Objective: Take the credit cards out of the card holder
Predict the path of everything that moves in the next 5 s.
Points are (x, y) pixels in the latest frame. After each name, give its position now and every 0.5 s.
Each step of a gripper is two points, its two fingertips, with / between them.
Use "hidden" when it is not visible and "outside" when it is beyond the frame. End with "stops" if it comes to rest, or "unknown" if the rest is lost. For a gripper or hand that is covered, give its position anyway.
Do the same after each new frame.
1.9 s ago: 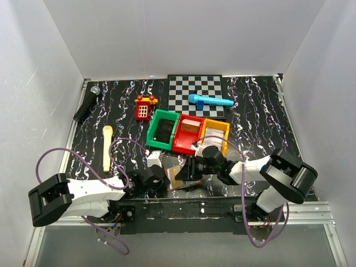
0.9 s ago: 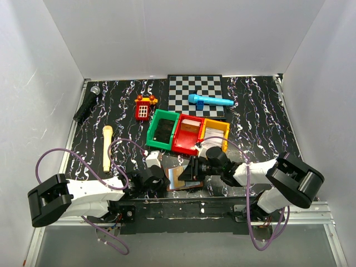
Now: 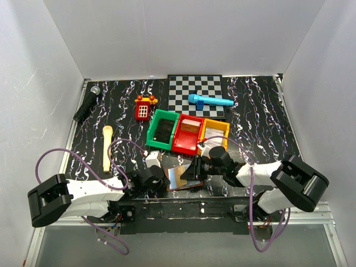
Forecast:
gold credit card: (183, 175) (184, 176) (184, 175) (186, 175) (189, 172) (192, 169) (192, 181) (191, 189) stops
robot's left gripper: (170, 182)/(170, 182) (170, 182)/(170, 182) (170, 182)/(170, 182) (169, 182)/(169, 182) (164, 182)/(169, 182) (165, 165)/(178, 166) (172, 168)/(178, 177) (181, 177)/(185, 187) (184, 186)/(184, 186) stops
robot's right gripper: (181, 176)/(184, 177) (183, 176)/(185, 177) (184, 177)/(185, 177) (187, 176)/(187, 176) (193, 174)/(193, 174) (197, 166)/(197, 166) (197, 183)/(197, 183) (195, 188)/(195, 188) (193, 189)/(193, 187) (191, 185)/(191, 181) (188, 182)/(188, 179)

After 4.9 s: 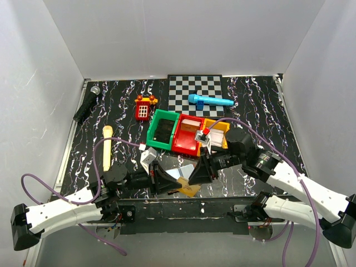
gold credit card: (189, 187) (188, 187) (189, 165) (190, 137) (189, 131) (188, 130) stops
robot's left gripper: (182, 184)/(182, 184) (182, 183)/(182, 185) (164, 165)/(171, 171) (151, 163)/(158, 165) (153, 163)/(160, 165) (152, 163)/(160, 166) (154, 164)/(162, 166) (155, 164)/(163, 167) stops
robot's right gripper: (188, 182)/(189, 179) (188, 181)/(188, 181) (194, 155)/(194, 155) (192, 134)/(192, 134) (187, 130)/(187, 130) stops

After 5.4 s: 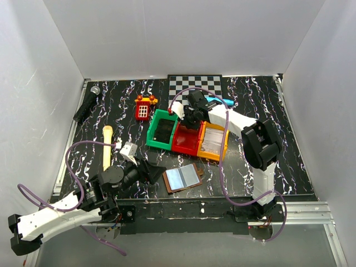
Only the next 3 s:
robot's left gripper: (157, 164)/(165, 167) (157, 164)/(165, 167) (157, 164)/(166, 167) (157, 164)/(166, 167) (158, 164)/(166, 168) (155, 164)/(167, 168) (146, 151)/(161, 148)
robot's right gripper: (188, 127)/(188, 127) (188, 127)/(188, 127) (189, 126)/(189, 125) (190, 124)/(191, 122) (189, 117)/(190, 114) (201, 108)/(207, 104) (224, 152)/(234, 150)

